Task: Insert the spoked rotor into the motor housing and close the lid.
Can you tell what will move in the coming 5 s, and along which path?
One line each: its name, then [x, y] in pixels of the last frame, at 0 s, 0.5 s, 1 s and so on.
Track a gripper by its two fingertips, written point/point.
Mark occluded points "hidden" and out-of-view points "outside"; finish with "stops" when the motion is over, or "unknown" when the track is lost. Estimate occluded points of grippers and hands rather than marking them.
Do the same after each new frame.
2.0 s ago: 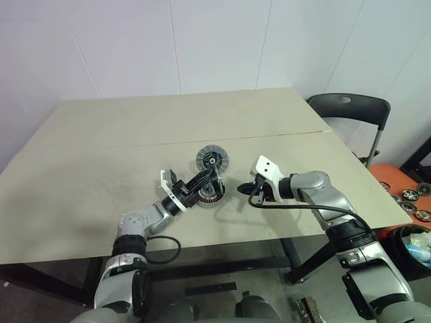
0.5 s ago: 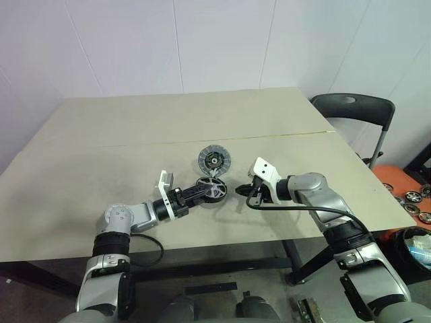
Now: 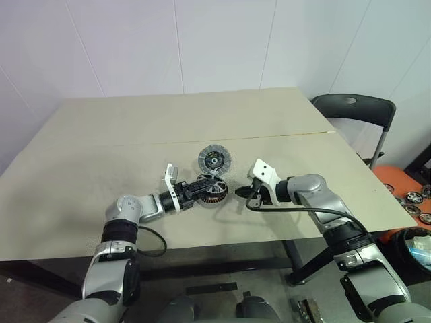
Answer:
spoked rotor: [211, 185] [207, 184] [205, 183] [204, 185] [204, 187] stops
round grey motor housing: [211, 192] [206, 191] [204, 191] stops
round grey housing lid: [214, 159] [199, 159] stops
left gripper: [217, 180]/[212, 188] [218, 184]/[214, 191] [218, 184]/[215, 190] [217, 187]/[213, 191] [215, 189]/[212, 193] [212, 187]/[210, 190] [204, 177]/[205, 180] [203, 171]/[205, 174] [207, 176]/[208, 179] [181, 184]/[183, 187] [168, 188]/[169, 190]
right gripper: [235, 191]/[235, 193] [235, 193]/[235, 195] [234, 194]/[234, 196] [234, 195]/[234, 197] [234, 196]/[234, 198] [233, 196]/[233, 198] [231, 196]/[231, 198] [226, 194]/[226, 196] [220, 188]/[220, 190] [216, 183]/[216, 187] [218, 187]/[220, 191]

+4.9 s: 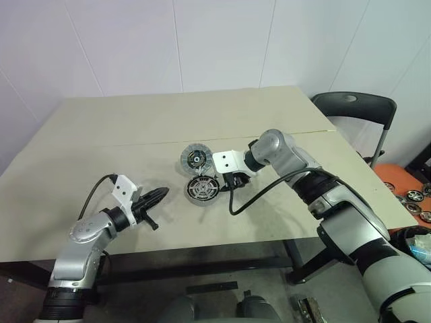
round grey motor housing: [203, 191] [200, 191] [199, 191] [199, 191] [199, 191] [200, 191] [199, 191] [199, 183] [203, 182] [206, 188] [205, 192]
round grey housing lid: [197, 159] [194, 159] [193, 159] [193, 159] [194, 159] [195, 159] [194, 158] [211, 157] [226, 161] [232, 168] [233, 172]
left gripper: [168, 188]/[169, 190] [167, 189]/[168, 191] [165, 189]/[166, 191] [164, 191]/[165, 193] [165, 197]/[167, 199] [166, 199]/[167, 201] [166, 197]/[167, 199] [166, 197]/[168, 199] [167, 196]/[168, 199] [167, 193]/[169, 195] [169, 191]/[170, 193]
right gripper: [218, 188]/[220, 191] [217, 185]/[220, 190] [212, 180]/[216, 187] [207, 177]/[211, 184] [202, 173]/[207, 181] [209, 180]/[212, 186] [209, 181]/[212, 187] [211, 181]/[214, 186] [213, 183]/[216, 188] [212, 186]/[215, 190] [206, 182]/[209, 185]

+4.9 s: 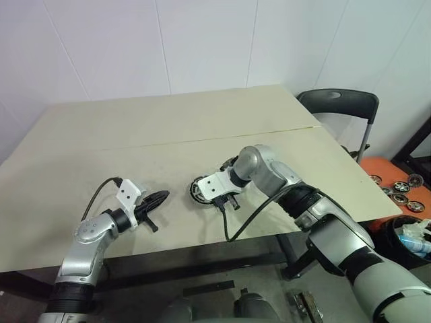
round grey housing lid: [233, 172] [234, 172] [234, 172] [231, 172] [228, 172] [215, 178] [205, 184] [204, 188] stops
left gripper: [168, 191]/[170, 193] [170, 191]/[172, 193] [172, 192]/[173, 194] [176, 180]/[177, 182] [181, 172]/[182, 175] [186, 172]/[187, 174] [187, 174]/[189, 176] [187, 176]/[188, 178] [186, 176]/[187, 178] [185, 177]/[187, 179] [168, 175]/[170, 177]
right gripper: [207, 188]/[210, 191] [203, 159]/[205, 162] [211, 132]/[213, 134] [267, 160]/[268, 163] [241, 168]/[242, 171] [215, 176]/[216, 179] [200, 182]/[200, 185] [201, 178]/[193, 194] stops

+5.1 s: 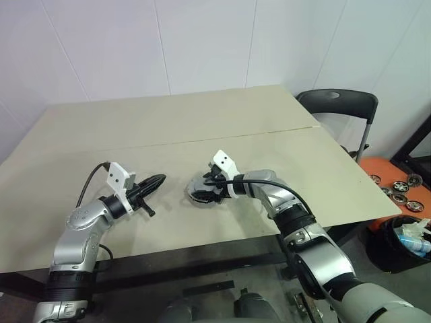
round grey motor housing: [203, 192] [203, 192] [209, 192] [211, 192] [209, 192] [211, 193] [212, 193] [213, 194] [213, 194] [210, 194] [200, 194]
round grey housing lid: [203, 189] [203, 189] [209, 189] [211, 189] [209, 189] [211, 190] [212, 190] [213, 190] [213, 190] [210, 191] [200, 191]
left gripper: [164, 175]/[166, 177] [164, 173]/[165, 175] [164, 173]/[166, 175] [165, 173]/[166, 175] [171, 176]/[173, 178] [194, 177]/[195, 180] [213, 178]/[214, 181] [212, 182]/[213, 184] [210, 186]/[211, 188] [208, 188]/[208, 190] [202, 186]/[203, 189]
right gripper: [203, 176]/[191, 195] [203, 176]/[193, 192] [207, 176]/[199, 194] [209, 177]/[201, 194] [207, 176]/[199, 192] [209, 177]/[200, 193] [211, 178]/[201, 194] [216, 180]/[211, 191] [221, 182]/[220, 188] [220, 189]/[224, 193] [204, 187]/[214, 197]

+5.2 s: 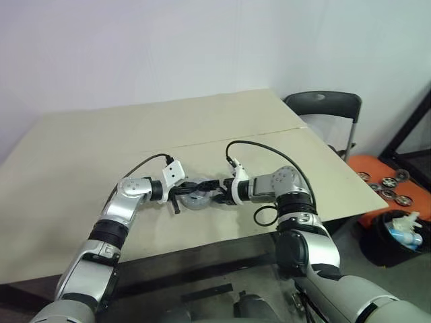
round grey motor housing: [196, 194] [185, 195] [183, 193] [183, 190] [183, 182] [184, 158] [181, 154] [179, 151] [177, 148] [175, 147] [170, 145]
round grey housing lid: [196, 191] [185, 192] [182, 189] [181, 186] [181, 178] [183, 153] [180, 150] [178, 147] [176, 145] [174, 144] [169, 142]
left gripper: [200, 186]/[201, 188] [188, 180]/[188, 182] [180, 177]/[181, 180] [171, 173]/[172, 175] [158, 157]/[158, 161] [161, 150]/[157, 163] [169, 144]/[167, 157] [177, 137]/[176, 152] [178, 133]/[177, 148] [174, 132]/[174, 147] [168, 130]/[168, 145]
right gripper: [197, 186]/[210, 199] [183, 185]/[198, 200] [181, 185]/[194, 197] [182, 182]/[193, 192] [182, 173]/[193, 184] [187, 150]/[194, 164] [185, 147]/[192, 161] [183, 144]/[189, 159] [181, 141]/[188, 157] [180, 141]/[187, 157] [178, 138]/[185, 155]

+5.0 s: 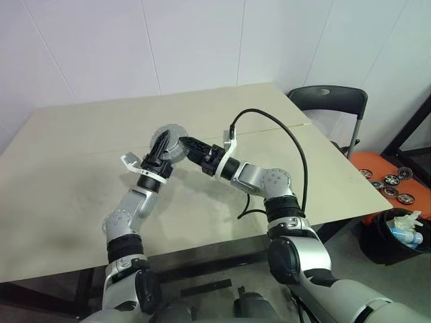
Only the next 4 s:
round grey motor housing: [170, 145] [149, 155] [128, 171] [123, 174] [109, 183] [99, 189] hidden hidden hidden
round grey housing lid: [169, 142] [148, 152] [128, 167] [123, 171] [109, 180] [98, 186] hidden hidden hidden
left gripper: [168, 130]/[168, 145] [147, 141]/[148, 155] [126, 157]/[128, 171] [122, 158]/[124, 174] [109, 163]/[112, 179] [77, 182]/[71, 208] [85, 183]/[81, 209] [123, 166]/[135, 184] [149, 160]/[170, 174]
right gripper: [178, 138]/[185, 155] [179, 134]/[184, 150] [178, 133]/[183, 150] [177, 133]/[183, 149] [176, 136]/[183, 151] [176, 140]/[184, 154] [190, 140]/[190, 154] [212, 139]/[201, 151] [225, 136]/[207, 149]

